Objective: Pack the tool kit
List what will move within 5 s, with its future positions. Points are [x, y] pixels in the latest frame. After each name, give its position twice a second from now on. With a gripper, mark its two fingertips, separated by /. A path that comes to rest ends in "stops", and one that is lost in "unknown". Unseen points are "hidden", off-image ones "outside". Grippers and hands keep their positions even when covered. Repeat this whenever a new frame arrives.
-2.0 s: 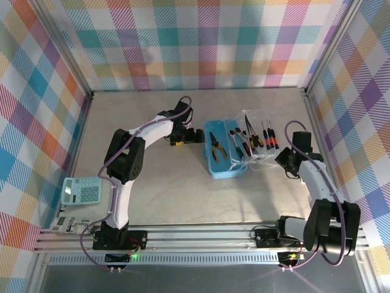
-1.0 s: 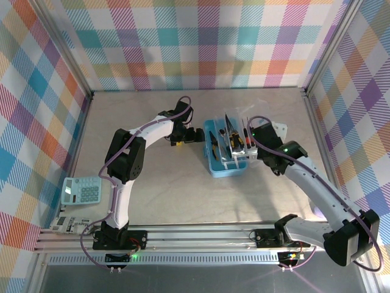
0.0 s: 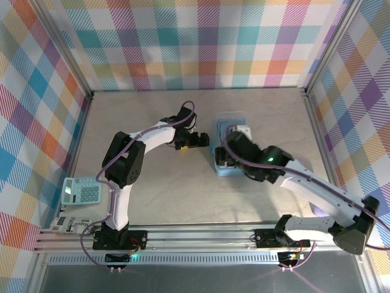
blue toolbox with clear lid: [232, 144] [230, 146] [229, 147] [222, 153] stops
robot's left gripper: [188, 147]/[206, 145] [174, 152]/[192, 155] [173, 162]/[190, 171] [184, 164]/[200, 176] [186, 158]/[203, 168] [183, 157]/[201, 165] [177, 157]/[196, 166] [175, 154]/[194, 164] [172, 150]/[192, 158] [171, 145]/[190, 153] [168, 151]/[186, 155]
robot's right gripper: [221, 152]/[244, 151] [233, 128]/[253, 130] [222, 133]/[239, 130] [215, 139]/[230, 134] stops

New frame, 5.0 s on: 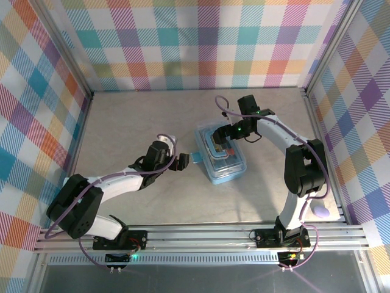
robot's left gripper: [168, 151]/[186, 155] [177, 160]/[192, 163] [170, 159]/[186, 164] [170, 156]/[187, 163] [171, 154]/[189, 162] [172, 149]/[191, 156] [172, 149]/[191, 156] [173, 147]/[191, 154] [173, 146]/[192, 153] [174, 147]/[193, 154] [176, 151]/[194, 157]

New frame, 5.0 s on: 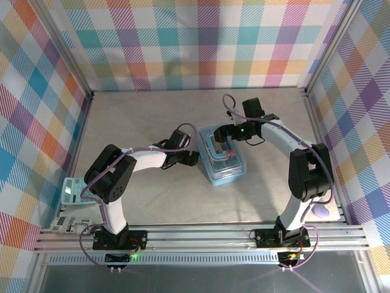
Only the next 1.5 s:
robot's left gripper: [176, 151]/[194, 157] [135, 115]/[157, 114] [110, 161]/[131, 155] [118, 149]/[138, 144]
robot's right gripper: [215, 139]/[230, 137] [254, 111]/[274, 110] [261, 145]/[282, 146] [259, 142]/[279, 143]

